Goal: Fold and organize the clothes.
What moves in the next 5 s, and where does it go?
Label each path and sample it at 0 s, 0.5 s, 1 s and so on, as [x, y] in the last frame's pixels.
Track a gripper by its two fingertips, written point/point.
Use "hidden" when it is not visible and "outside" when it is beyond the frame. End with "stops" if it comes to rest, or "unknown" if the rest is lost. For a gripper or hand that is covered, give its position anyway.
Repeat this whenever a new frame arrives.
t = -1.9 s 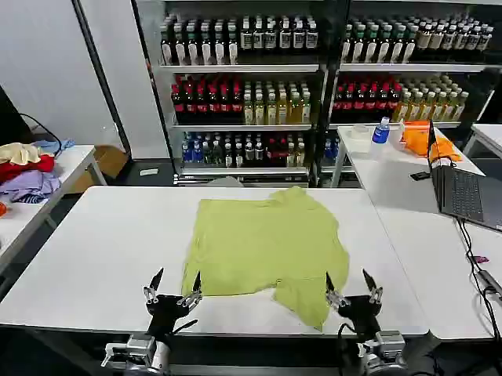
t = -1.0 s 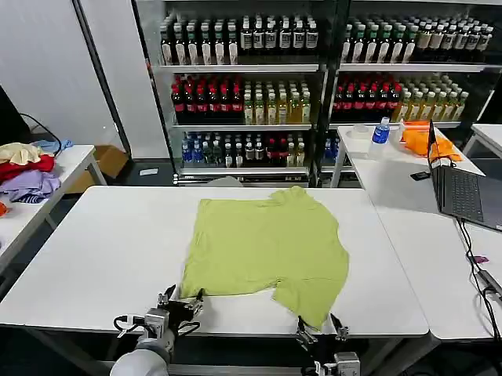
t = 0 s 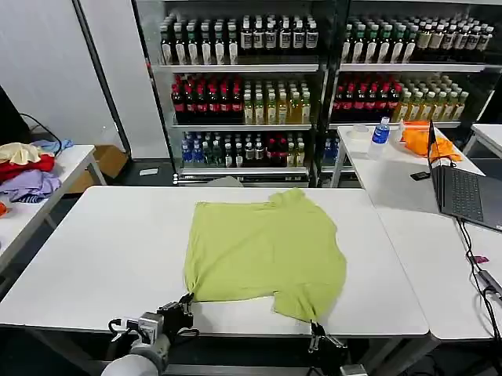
lime green T-shirt: [267, 252] [265, 251] [264, 243] [263, 239] [262, 238] [263, 237] [263, 237] [263, 237] [264, 238] [266, 240] [272, 244]
robot's left gripper: [192, 295]/[193, 296] [188, 284]/[189, 284] [194, 267]/[194, 267] [197, 254]/[198, 254] [192, 245]/[212, 249] [186, 247]/[211, 251] [187, 255]/[210, 258] [201, 260]/[202, 260] [200, 263]/[201, 263] [193, 264]/[194, 264] [191, 275]/[191, 275]
robot's right gripper: [314, 313]/[314, 313] [333, 287]/[333, 287] [331, 254]/[331, 254] [326, 233]/[326, 233] [311, 231]/[337, 225] [315, 236]/[341, 230] [322, 257]/[348, 255] [328, 266]/[328, 266] [327, 269]/[327, 269] [331, 269]/[331, 269] [342, 276]/[342, 276]

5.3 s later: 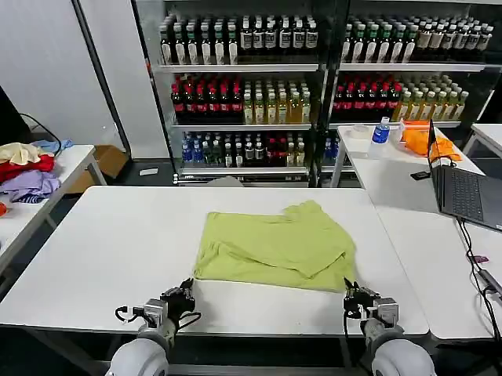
lime green T-shirt: [278, 248] [278, 248] [278, 248] [278, 248] [278, 251] [272, 266] [266, 275] stops
robot's left gripper: [183, 279]/[209, 283] [190, 274]/[215, 278] [202, 273]/[203, 273] [205, 271]/[206, 271] [202, 277]/[203, 277] [192, 300]/[193, 300] [162, 301]/[191, 305] [158, 275]/[185, 279] [167, 244]/[191, 245] [170, 237]/[193, 238] [185, 242]/[188, 243]
robot's right gripper: [332, 280]/[359, 276] [333, 282]/[360, 277] [346, 282]/[351, 281] [345, 283]/[345, 283] [347, 284]/[347, 284] [351, 296]/[351, 296] [336, 296]/[365, 290] [326, 260]/[353, 255] [305, 228]/[328, 225] [289, 215]/[310, 213] [297, 220]/[297, 220]

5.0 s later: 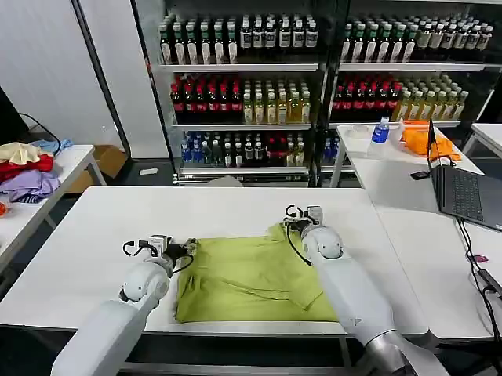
lime green T-shirt: [266, 277] [266, 277] [266, 276] [266, 275] [266, 278] [266, 284] [266, 289] stops
robot's left gripper: [185, 242]/[188, 243] [192, 246]/[194, 246] [191, 237]/[192, 237] [188, 234]/[189, 234] [188, 246]/[189, 246] [187, 261]/[188, 261] [189, 268]/[190, 268] [178, 269]/[202, 273] [175, 264]/[199, 267] [181, 276]/[207, 275] [200, 283]/[200, 283]
robot's right gripper: [297, 220]/[297, 220] [298, 223]/[298, 223] [300, 219]/[300, 219] [308, 212]/[308, 212] [320, 220]/[320, 220] [327, 237]/[327, 237] [333, 256]/[333, 256] [321, 265]/[349, 265] [325, 268]/[353, 267] [334, 277]/[364, 277] [339, 280]/[369, 280]

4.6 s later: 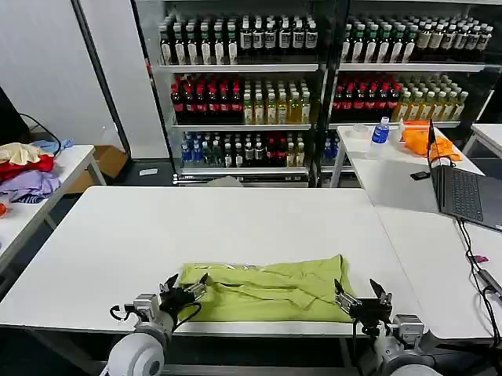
lime green T-shirt: [266, 291] [267, 291] [269, 291] [253, 287] [236, 283] [220, 280] [224, 280] [226, 280] stops
robot's left gripper: [186, 276]/[204, 276] [201, 285]/[202, 285] [195, 278]/[196, 278] [139, 266]/[139, 266] [145, 244]/[146, 244] [210, 251]/[210, 251] [236, 260]/[254, 251] [231, 263]/[250, 255] [178, 266]/[199, 258] [181, 275]/[201, 268] [202, 272]/[203, 272]
robot's right gripper: [335, 278]/[365, 278] [339, 280]/[370, 280] [344, 276]/[375, 276] [343, 272]/[373, 273] [343, 274]/[375, 274] [341, 274]/[372, 274] [341, 271]/[372, 271] [342, 270]/[372, 270] [339, 272]/[370, 272] [344, 273]/[375, 273] [347, 273]/[379, 274]

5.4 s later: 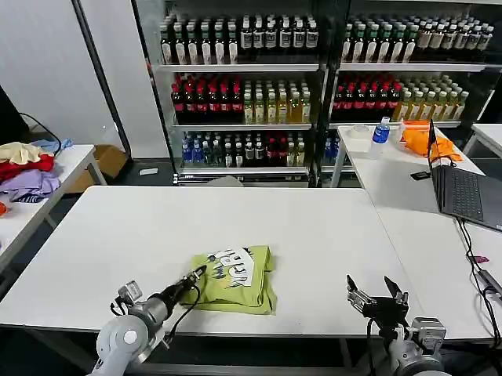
lime green T-shirt: [230, 280] [192, 272] [126, 258] [116, 257] [165, 258] [200, 255] [222, 255] [222, 255] [222, 255] [222, 255] [235, 246]
robot's left gripper: [203, 271]/[204, 271] [185, 258]/[186, 258] [92, 218]/[92, 218] [137, 244]/[138, 244] [200, 244]/[201, 244] [245, 234]/[268, 244] [240, 220]/[264, 225] [183, 232]/[208, 232] [161, 245]/[187, 242] stops
robot's right gripper: [347, 273]/[379, 274] [351, 271]/[383, 273] [351, 264]/[382, 265] [358, 264]/[390, 266] [358, 269]/[390, 271] [358, 267]/[391, 269] [340, 253]/[370, 254] [286, 232]/[312, 230] [261, 229]/[268, 229] [254, 232]/[254, 232] [264, 228]/[264, 228]

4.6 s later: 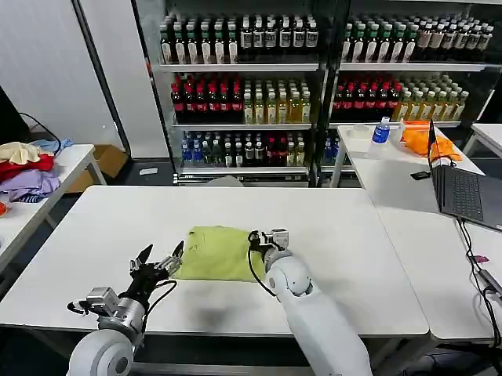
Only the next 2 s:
lime green T-shirt: [223, 254] [238, 244] [251, 236] stops
robot's left gripper: [157, 247]/[183, 244] [158, 246]/[184, 243] [168, 247]/[193, 244] stops
robot's right gripper: [254, 231]/[254, 231] [267, 226]/[267, 226] [270, 210]/[291, 206] [281, 205]/[304, 200] [309, 225]/[336, 221]

